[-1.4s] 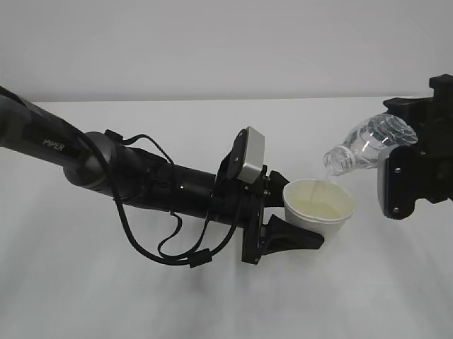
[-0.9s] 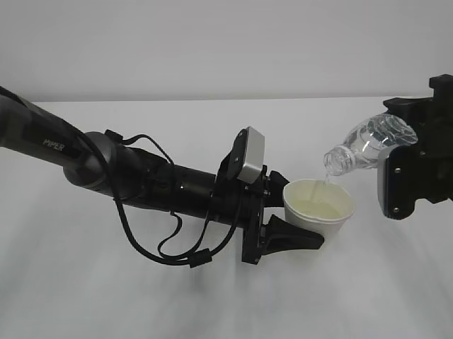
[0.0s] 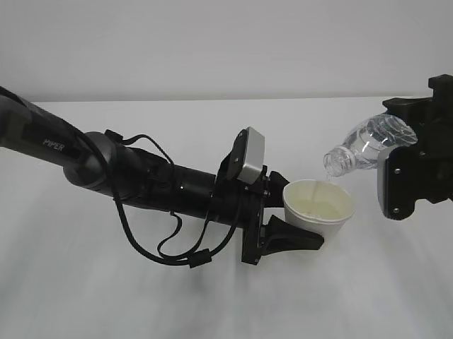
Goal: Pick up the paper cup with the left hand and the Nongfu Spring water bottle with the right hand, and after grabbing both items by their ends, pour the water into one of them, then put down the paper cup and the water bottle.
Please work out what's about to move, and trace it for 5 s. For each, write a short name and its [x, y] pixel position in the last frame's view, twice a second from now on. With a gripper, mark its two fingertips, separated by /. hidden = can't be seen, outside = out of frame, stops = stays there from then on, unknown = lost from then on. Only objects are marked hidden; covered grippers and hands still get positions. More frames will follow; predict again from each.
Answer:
clear water bottle with green label: [380, 142] [380, 142] [379, 142] [381, 134] [387, 123] [402, 116] [408, 129] [403, 155] [380, 149] [366, 140] [359, 140]
robot's left gripper: [324, 211]/[327, 241] [324, 212]/[327, 242] [324, 212]/[327, 242] [324, 207]/[328, 236] [324, 206]/[329, 235] [324, 202]/[329, 231] [322, 203]/[327, 231] [322, 202]/[327, 231] stops
robot's right gripper: [389, 132]/[389, 102] [389, 132]/[389, 102] [389, 132]/[388, 102] [386, 134]/[391, 102] [379, 130]/[399, 100] [376, 131]/[404, 110] [378, 150]/[409, 139] [370, 180]/[400, 170] [349, 167]/[376, 160] [336, 155]/[361, 150] [331, 158]/[355, 153]

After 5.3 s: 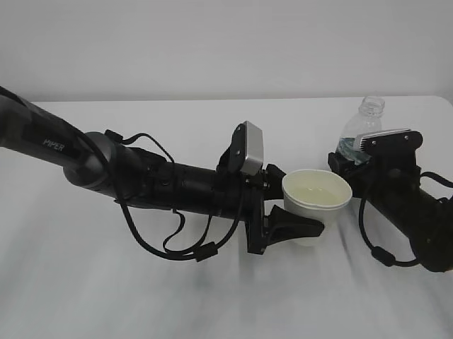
white paper cup: [316, 206] [316, 206] [316, 206] [315, 201] [312, 188] [303, 182] [262, 189] [235, 172] [200, 159] [157, 153] [128, 150]
robot's left gripper: [321, 200]/[327, 228] [321, 200]/[327, 228] [321, 200]/[327, 228] [321, 200]/[327, 228] [318, 178]/[329, 201] [308, 176]/[319, 199] [266, 184]/[276, 205] [242, 168]/[255, 187] [199, 154]/[218, 168] [154, 154]/[177, 164] [118, 152]/[143, 157]
robot's right gripper: [331, 159]/[355, 155] [326, 159]/[363, 152] [331, 171]/[369, 164] [346, 170]/[388, 162] [376, 175]/[424, 165] [378, 181]/[424, 172] stops

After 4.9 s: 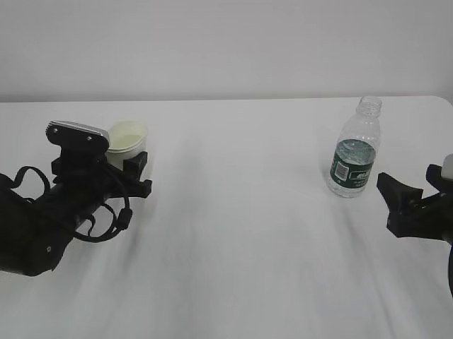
white paper cup: [128, 149] [129, 152] [129, 156] [130, 159] [129, 161] [127, 162] [130, 162] stops
robot's left gripper: [124, 152]/[148, 158] [119, 153]/[143, 158] [124, 157]/[148, 161] [124, 160]/[148, 165] [116, 158]/[154, 165] [109, 163]/[148, 170] [114, 169]/[152, 178] [98, 180]/[138, 187] [84, 162]/[125, 168] [60, 120]/[102, 122] [51, 107]/[93, 104]
robot's right gripper: [380, 180]/[423, 172] [380, 180]/[423, 172] [380, 180]/[423, 172] [380, 180]/[423, 172] [380, 180]/[423, 172] [380, 180]/[423, 172] [382, 195]/[425, 186] [384, 216]/[426, 206] [380, 216]/[422, 207] [374, 187]/[416, 179] [362, 138]/[403, 132]

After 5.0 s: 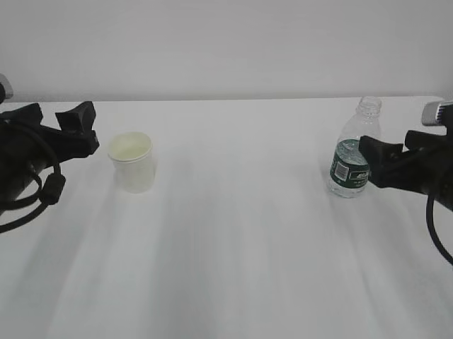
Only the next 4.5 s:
robot's left gripper: [51, 111]/[94, 108] [45, 53]/[89, 46] [19, 11]/[64, 3] outside outside stops
robot's right gripper: [362, 143]/[403, 137] [376, 81]/[418, 76] [412, 57]/outside outside outside outside outside outside outside outside

